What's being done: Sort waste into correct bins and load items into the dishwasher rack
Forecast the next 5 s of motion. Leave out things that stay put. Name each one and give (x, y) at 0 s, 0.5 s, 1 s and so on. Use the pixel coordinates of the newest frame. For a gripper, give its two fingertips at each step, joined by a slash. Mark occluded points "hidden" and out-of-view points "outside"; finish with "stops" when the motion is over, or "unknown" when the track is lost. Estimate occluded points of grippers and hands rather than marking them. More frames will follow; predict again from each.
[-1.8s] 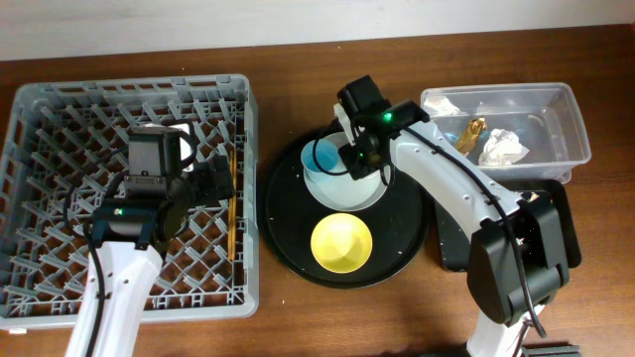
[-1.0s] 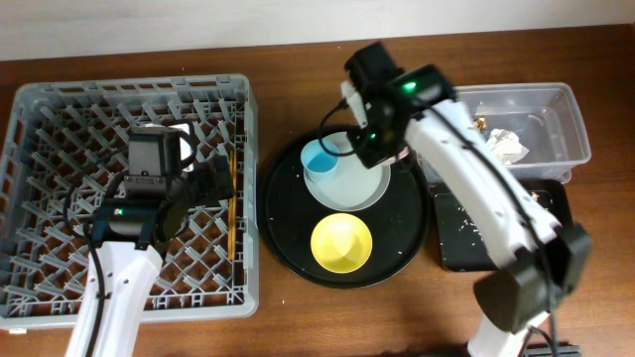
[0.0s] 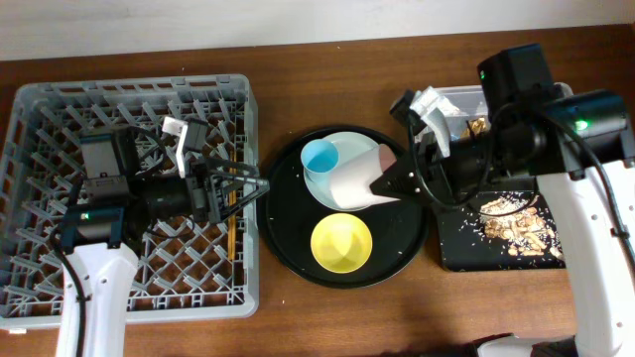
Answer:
pink cup: (361, 178) (328, 173) (311, 189) (307, 190) (308, 187) (307, 187) (309, 187) (266, 158) (215, 136) (179, 131) (179, 138)
left gripper: (260, 171)/(269, 186) (282, 178)/(280, 205) (291, 176)/(294, 213) (294, 178)/(306, 217) (295, 178)/(308, 213) (296, 178)/(308, 212) (297, 178)/(309, 211) (257, 152)/(269, 178) (212, 127)/(223, 147) (184, 113)/(192, 132) (185, 120)/(190, 139)
right gripper: (374, 182)/(371, 188) (349, 177)/(347, 182) (334, 192)/(331, 198) (330, 194)/(327, 201) (330, 194)/(327, 201) (329, 194)/(326, 201) (337, 175)/(326, 215) (361, 163)/(352, 193) (374, 166)/(371, 173) stops

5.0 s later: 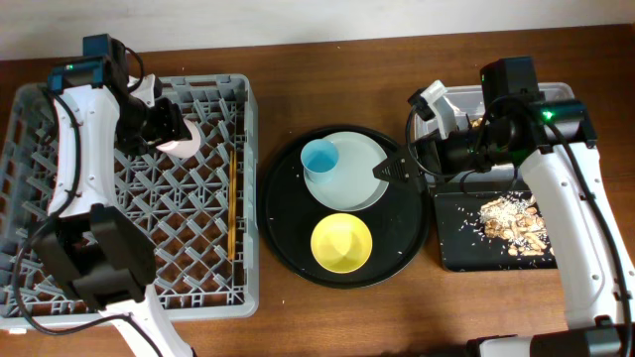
pink cup: (179, 138) (186, 137) (200, 152) stops
blue cup: (319, 161) (319, 161) (319, 161) (319, 161) (319, 161) hidden hidden hidden hidden (397, 143) (376, 153)
left gripper: (185, 120)/(190, 139) (192, 118)/(198, 139) (196, 107)/(202, 137) (160, 94)/(169, 123) (140, 86)/(152, 115) (140, 86)/(152, 115) (140, 86)/(152, 115) (140, 86)/(152, 115) (140, 86)/(152, 115) (162, 89)/(172, 119) (246, 114)/(250, 133)
right gripper: (376, 168)/(374, 175) (376, 168)/(374, 175) (376, 168)/(374, 175) (372, 153)/(370, 160) (358, 147)/(359, 151) (301, 185)/(316, 176) (302, 186)/(317, 176) (304, 185)/(317, 177) (310, 177)/(317, 173) (361, 156)/(365, 159) (383, 156)/(383, 163)

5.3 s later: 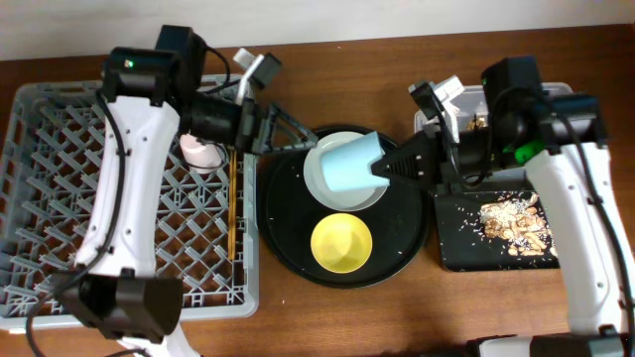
blue cup: (354, 164) (346, 137) (347, 142) (339, 152) (334, 156) (333, 156) (218, 153) (186, 190) (187, 211) (184, 210) (186, 217)
left gripper: (316, 136)/(314, 146) (301, 153)/(322, 184) (293, 148)/(312, 176) (310, 144)/(330, 188) (317, 144)/(336, 189) (313, 145)/(328, 183) (226, 134)/(230, 176) (205, 169)/(205, 197) (208, 186)/(209, 210) (205, 186)/(206, 210) (208, 192)/(209, 216)
right gripper: (373, 165)/(372, 172) (367, 140)/(367, 146) (368, 137)/(368, 144) (362, 150)/(362, 157) (360, 156)/(360, 163) (359, 138)/(369, 162) (377, 146)/(379, 158) (381, 162)/(380, 169) stops

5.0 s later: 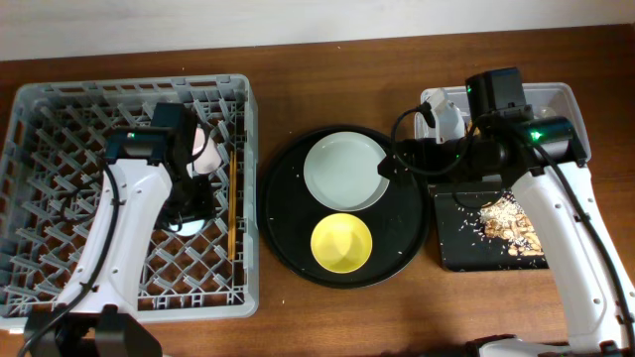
blue cup: (186, 217) (182, 200) (179, 182) (186, 187) (197, 203) (199, 204) (198, 204) (198, 203) (196, 202) stops
left gripper: (208, 192)/(209, 216) (201, 175)/(204, 200) (193, 157)/(199, 183) (200, 162)/(205, 186) (210, 154)/(218, 184) (213, 171)/(215, 202) (203, 168)/(205, 198) (195, 163)/(197, 194) (200, 175)/(199, 206) (191, 170)/(193, 200) (186, 149)/(190, 179)

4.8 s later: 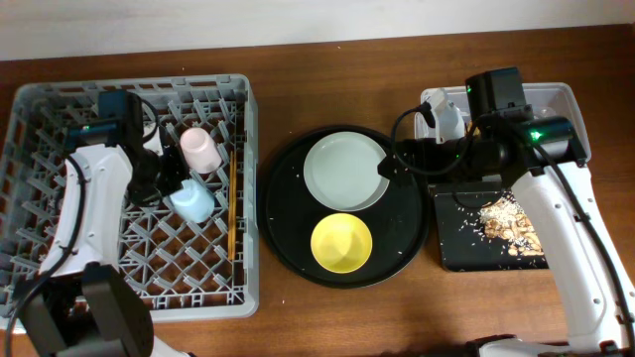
yellow bowl: (341, 243) (341, 243) (341, 243) (341, 243) (341, 243) (341, 243) (334, 247) (274, 226) (233, 217) (225, 225) (209, 226)
left gripper: (179, 157)/(183, 186) (197, 138)/(202, 169) (287, 176)/(285, 207) (366, 220)/(357, 244) (371, 230)/(362, 247) (376, 240)/(366, 251) (369, 249)/(359, 257) (307, 224)/(298, 232) (251, 209)/(247, 217) (223, 214)/(225, 219) (205, 212)/(207, 217)
right gripper: (381, 165)/(380, 173) (381, 165)/(380, 173) (381, 165)/(380, 173) (434, 146)/(435, 155) (470, 152)/(472, 161) (505, 159)/(509, 167) (520, 162)/(524, 170) stops

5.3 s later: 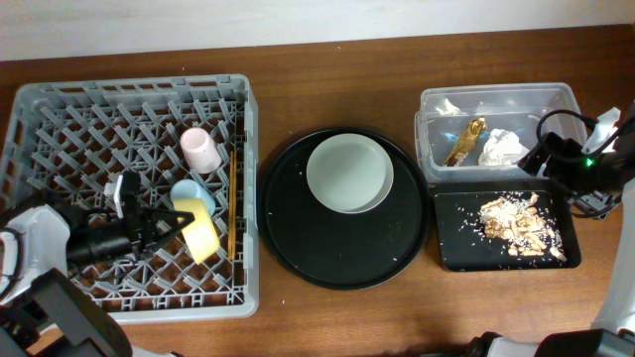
yellow bowl: (196, 230) (179, 253) (178, 259) (178, 264) stops
pale grey plate: (349, 174) (349, 174) (349, 174) (349, 174) (349, 174) (349, 174) (349, 174) (321, 146) (285, 119) (248, 122) (226, 123)
left gripper: (192, 214)/(193, 219) (155, 214)/(145, 258) (216, 193)/(210, 233) (278, 171)/(275, 209) (334, 156)/(332, 189) (369, 167)/(361, 186) (393, 178)/(384, 183) (364, 150)/(357, 155) (322, 118)/(316, 124) (258, 104)/(256, 110) (219, 96)/(220, 101)

